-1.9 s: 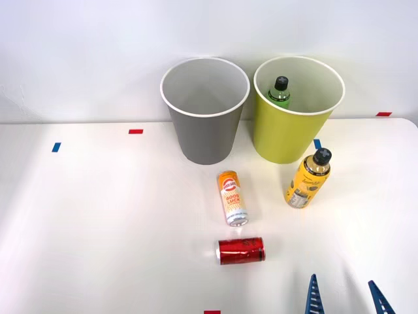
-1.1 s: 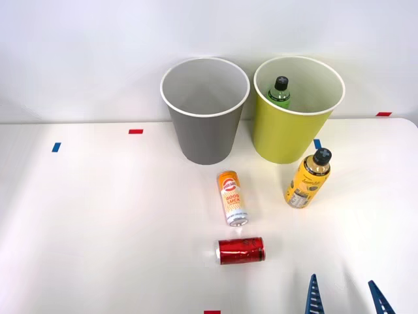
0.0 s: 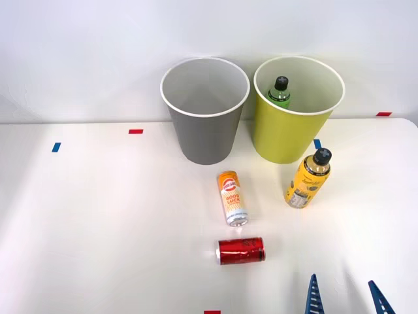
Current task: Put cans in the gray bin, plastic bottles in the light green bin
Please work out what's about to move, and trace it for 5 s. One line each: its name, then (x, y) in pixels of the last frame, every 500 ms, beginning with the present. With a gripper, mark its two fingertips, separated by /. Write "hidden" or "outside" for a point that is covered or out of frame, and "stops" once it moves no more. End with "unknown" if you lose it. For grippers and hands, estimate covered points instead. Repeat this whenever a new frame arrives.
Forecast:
robot's right gripper: (316, 278)/(369, 284) (314, 272)/(366, 271) (314, 256)/(364, 255) (304, 229)/(350, 226) (295, 199)/(339, 197) (285, 181)/(327, 179) (282, 168)/(323, 166) stops

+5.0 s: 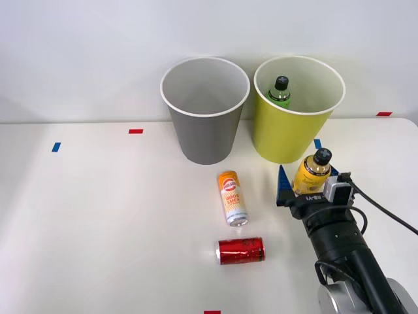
yellow plastic bottle: (308, 181) (307, 181) (306, 181) (310, 185) (314, 176) (318, 145) (322, 104) (327, 64) (328, 49) (324, 57) (313, 87)
robot's right gripper: (283, 167)/(324, 164) (298, 166)/(310, 165) (300, 165)/(308, 164) (300, 167)/(309, 166) (309, 165)/(318, 165) (305, 115)/(315, 115) (309, 63)/(319, 66) (320, 31)/(330, 33) (326, 30)/(336, 32) (321, 31)/(331, 32) (308, 26)/(340, 30)

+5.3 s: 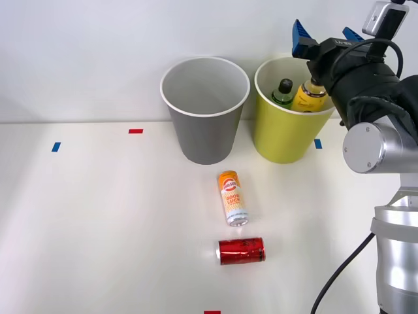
yellow plastic bottle: (308, 103) (294, 123) (294, 128) stops
robot's right gripper: (300, 22)/(345, 29) (299, 21)/(343, 29) (310, 27)/(355, 34) (330, 52)/(378, 61) (334, 107)/(381, 115) (324, 157)/(371, 164) (327, 188)/(373, 195) (324, 203)/(371, 210) (331, 223)/(378, 233) (331, 249)/(376, 261) (312, 270)/(358, 273)

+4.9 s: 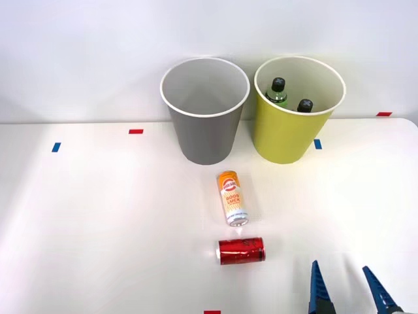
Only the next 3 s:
robot's right gripper: (317, 265)/(363, 270) (305, 275)/(356, 271) (309, 281)/(363, 278) (311, 283)/(365, 281) stops

